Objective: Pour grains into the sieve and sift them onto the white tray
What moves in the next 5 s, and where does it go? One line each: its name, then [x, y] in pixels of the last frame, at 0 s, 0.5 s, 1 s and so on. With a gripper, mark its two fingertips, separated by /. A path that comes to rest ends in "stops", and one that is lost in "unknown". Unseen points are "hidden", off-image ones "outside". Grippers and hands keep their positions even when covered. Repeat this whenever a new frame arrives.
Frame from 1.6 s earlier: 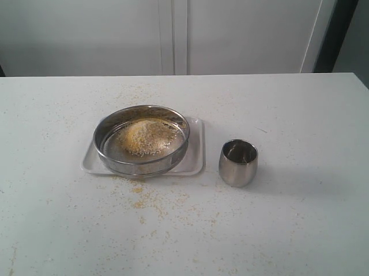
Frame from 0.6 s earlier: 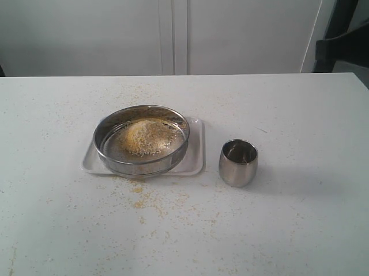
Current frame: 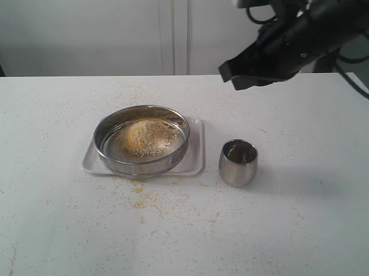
round metal sieve: [142, 141] [142, 141] [142, 141] [142, 141] [142, 141] [143, 141] [147, 143] [148, 144] [147, 142] [150, 136] [147, 129]
robot's right gripper: [234, 86]/[234, 85] [183, 107]/[183, 107] [167, 111]/[189, 102] [171, 123]/[191, 116] [179, 130]/[194, 126] [180, 131]/[193, 127] [184, 132]/[190, 130] [185, 131]/[188, 131] [183, 132]/[185, 131] [185, 122]/[187, 122] [186, 118]/[188, 118]

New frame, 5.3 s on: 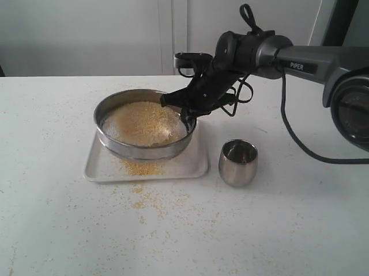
round metal sieve: [145, 125] [148, 143] [144, 132] [141, 124] [144, 126] [147, 129] [149, 132] [148, 133] [160, 110] [155, 135] [158, 133]
robot's right gripper: [182, 118]/[184, 118] [181, 121]/[183, 120] [179, 121]/[182, 121] [178, 117]/[180, 116] [185, 113]/[187, 113] [181, 112]/[183, 111] [184, 107]/[186, 107] [185, 113]/[187, 112] [195, 107]/[198, 107] [191, 116]/[193, 116] [188, 111]/[190, 111]

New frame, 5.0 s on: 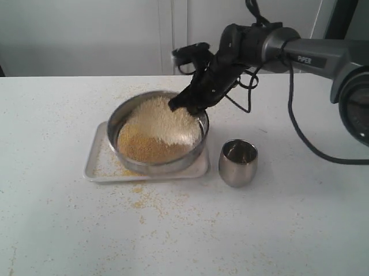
round metal sieve: [158, 133] [154, 129] [149, 124] [148, 120] [152, 117] [147, 123] [151, 124] [154, 132] [150, 138] [142, 136] [143, 129]
robot's right gripper: [188, 111]/[190, 111] [180, 108]/[182, 107] [187, 106]/[190, 105] [181, 106]/[183, 106] [180, 114]/[183, 113] [186, 102]/[189, 102] [180, 107]/[182, 106] [186, 111]/[189, 111] [183, 115]/[185, 114] [175, 116]/[177, 115] [179, 108]/[181, 107]

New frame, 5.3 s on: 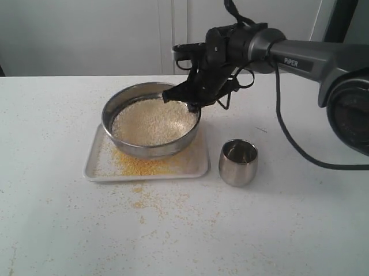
round metal sieve: [151, 121] [154, 112] [142, 135] [150, 128] [151, 123] [147, 131] [145, 127] [141, 135] [146, 109] [146, 114] [145, 119]
robot's right gripper: [188, 109]/[190, 109] [187, 104]/[189, 104] [178, 114]/[180, 113] [190, 106]/[192, 105] [186, 117]/[188, 116] [187, 106]/[190, 105] [175, 115]/[177, 114] [183, 108]/[185, 108] [170, 111]/[172, 110] [184, 106]/[187, 106] [184, 99]/[186, 98]

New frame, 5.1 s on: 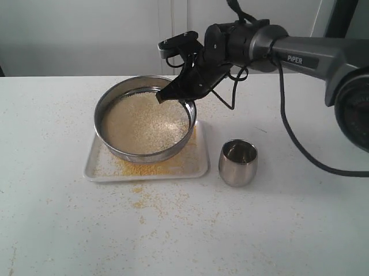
round metal sieve: [145, 120] [145, 95] [142, 93] [156, 97] [161, 128] [148, 131] [147, 118] [147, 125] [148, 130] [164, 181] [157, 219]
robot's right gripper: [182, 99]/[184, 98] [183, 75]/[186, 74] [181, 71]/[184, 70] [193, 79]/[195, 78] [195, 103]/[198, 103] [186, 105]/[189, 104] [184, 107]/[187, 106] [183, 107]/[185, 106] [186, 100]/[188, 99] [175, 131]/[178, 130] [178, 187]/[180, 186]

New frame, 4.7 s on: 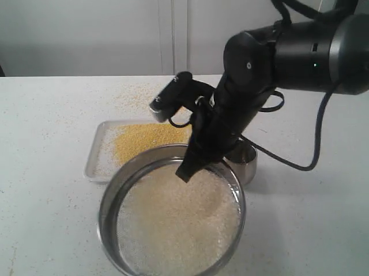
round metal sieve: [172, 212] [146, 224] [145, 219] stops
robot's right gripper: [196, 160]/[198, 158] [178, 188]/[180, 186] [181, 184]/[183, 182] [177, 186]/[191, 175] [186, 153]/[188, 152] [276, 127]/[276, 127] [341, 122]/[341, 122] outside outside outside outside

